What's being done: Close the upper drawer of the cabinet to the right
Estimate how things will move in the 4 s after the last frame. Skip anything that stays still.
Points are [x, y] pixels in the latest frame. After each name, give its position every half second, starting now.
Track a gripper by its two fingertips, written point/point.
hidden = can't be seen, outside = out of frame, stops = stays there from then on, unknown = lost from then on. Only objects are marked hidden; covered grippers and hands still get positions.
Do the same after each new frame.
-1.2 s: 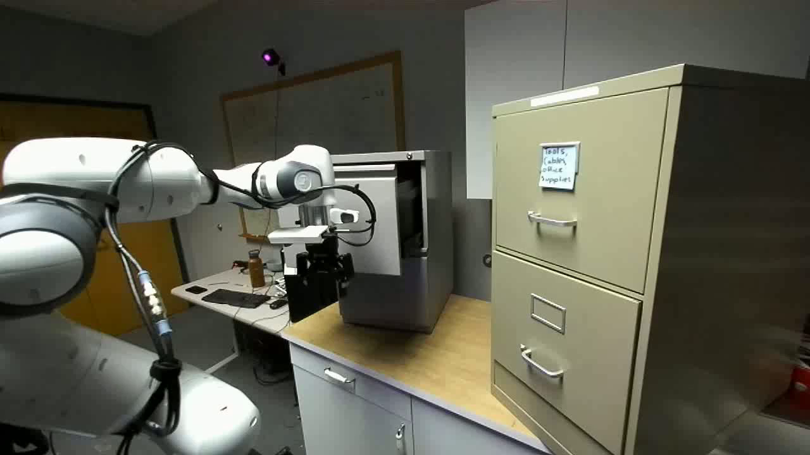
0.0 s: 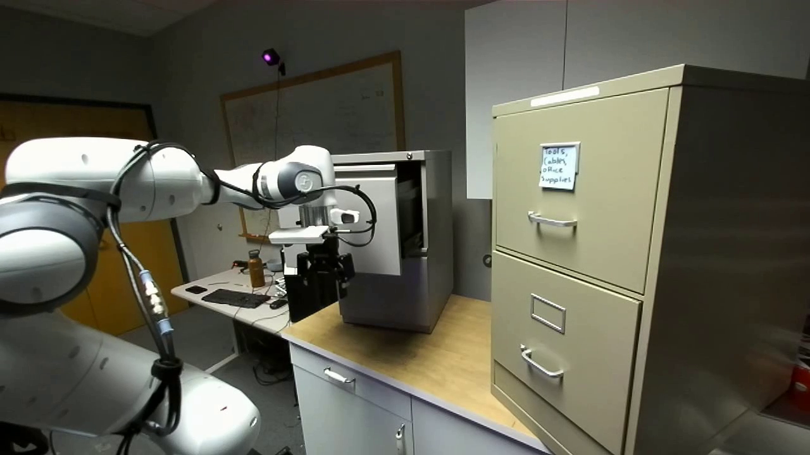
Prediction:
grey metal cabinet drawer: [344, 220] [344, 220] [344, 220] [344, 220] [348, 218] [358, 214] [368, 210] [374, 208] [377, 206]
black robot gripper: [310, 291]/[343, 294] [315, 282]/[344, 285] [324, 258]/[343, 258] [337, 232]/[345, 231] [342, 214]/[346, 212] [346, 205]/[350, 204] [350, 211]/[354, 209] [354, 217]/[357, 215] [362, 217]/[366, 216]

